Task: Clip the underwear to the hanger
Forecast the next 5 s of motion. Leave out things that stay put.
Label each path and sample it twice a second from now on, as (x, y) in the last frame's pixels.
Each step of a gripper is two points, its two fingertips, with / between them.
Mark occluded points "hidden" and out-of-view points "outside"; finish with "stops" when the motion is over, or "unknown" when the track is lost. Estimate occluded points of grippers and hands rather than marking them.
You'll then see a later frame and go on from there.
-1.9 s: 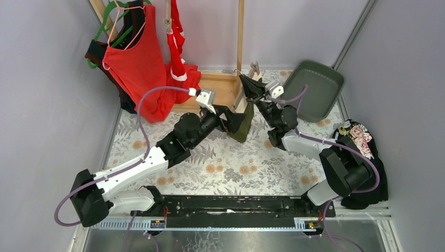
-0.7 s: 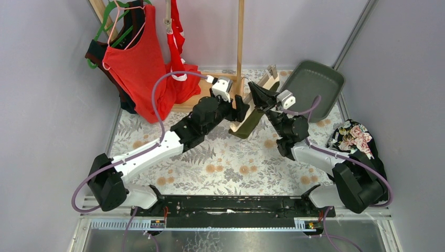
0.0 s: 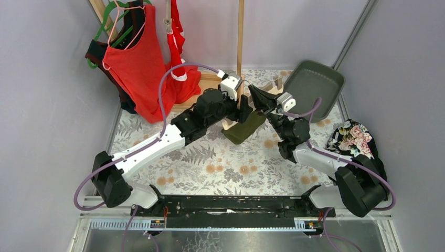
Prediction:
olive green underwear: (250, 120) (252, 118) (248, 121) (241, 121) (239, 124) (242, 128) (241, 130) (241, 130) stops
wooden clip hanger: (252, 103) (251, 101) (248, 102) (240, 103) (239, 105) (244, 109) (243, 112) (245, 113) stops
robot's left gripper: (239, 102)/(251, 108) (241, 105)/(242, 106) (240, 106)/(241, 106) (236, 107)/(237, 108) (234, 104)/(235, 105) (235, 109)/(235, 110) (235, 111)/(236, 112) stops
robot's right gripper: (250, 85)/(250, 85) (250, 86)/(250, 86) (252, 83)/(260, 79) (256, 76)/(272, 68) (254, 92)/(269, 82) (252, 100)/(262, 89) (249, 110)/(256, 98) (250, 105)/(259, 91) (246, 101)/(252, 89) (243, 101)/(247, 91) (243, 98)/(244, 94)

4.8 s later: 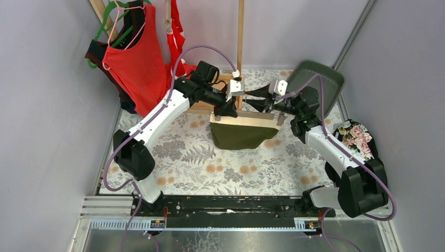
olive green underwear: (243, 132) (246, 129) (248, 126) (245, 119) (239, 106) (232, 93) (223, 67) (216, 51) (209, 36) (206, 25) (210, 20)
wooden clip hanger: (248, 114) (248, 111) (248, 108) (246, 101) (240, 89) (226, 73) (214, 44) (207, 30) (203, 18) (203, 11) (203, 8)
robot's left gripper: (237, 114)/(237, 115) (239, 112)/(239, 113) (242, 107)/(243, 108) (237, 105)/(238, 105) (236, 98)/(237, 98) (214, 80)/(216, 80) (206, 48)/(207, 48) (203, 45)/(204, 45) (193, 24)/(195, 24) (194, 11)/(195, 11) (193, 5)/(195, 5)
robot's right gripper: (243, 99)/(245, 93) (246, 92)/(246, 91) (256, 84)/(257, 83) (251, 85)/(252, 85) (250, 87)/(251, 86) (268, 82)/(276, 79) (265, 88)/(284, 80) (265, 89)/(284, 81) (260, 92)/(279, 83) (258, 94)/(276, 84) (257, 96)/(274, 85)

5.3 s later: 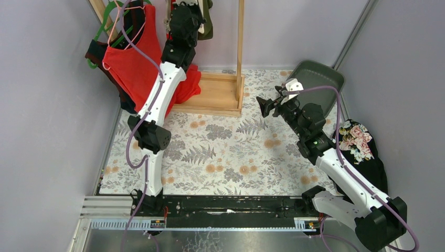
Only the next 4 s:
olive green underwear: (204, 17) (201, 26) (201, 37) (205, 44) (213, 38) (216, 36) (210, 39) (205, 45) (204, 44)
wooden clip hanger: (200, 7) (198, 10) (198, 15) (199, 18) (202, 18) (204, 19) (204, 20) (203, 18) (202, 16)
red tank top: (145, 68) (145, 68) (145, 68) (148, 69) (154, 71) (159, 72) stops
red underwear with white trim: (177, 42) (177, 42) (177, 42) (179, 41) (185, 39) (188, 38) (186, 38) (180, 41) (176, 39)
robot's left gripper: (188, 2)/(190, 1) (186, 1)/(188, 1) outside (167, 3)/outside (194, 28)/(221, 30) (211, 39)/(234, 45) (216, 78)/(236, 88) (242, 124)/(259, 138) (231, 136)/(247, 148)
robot's right gripper: (257, 97)/(274, 87) (257, 98)/(274, 88) (256, 99)/(273, 89) (254, 103)/(269, 92) (255, 106)/(271, 95) (256, 104)/(273, 95) (264, 106)/(284, 102) (266, 115)/(286, 113) (279, 119)/(298, 122)

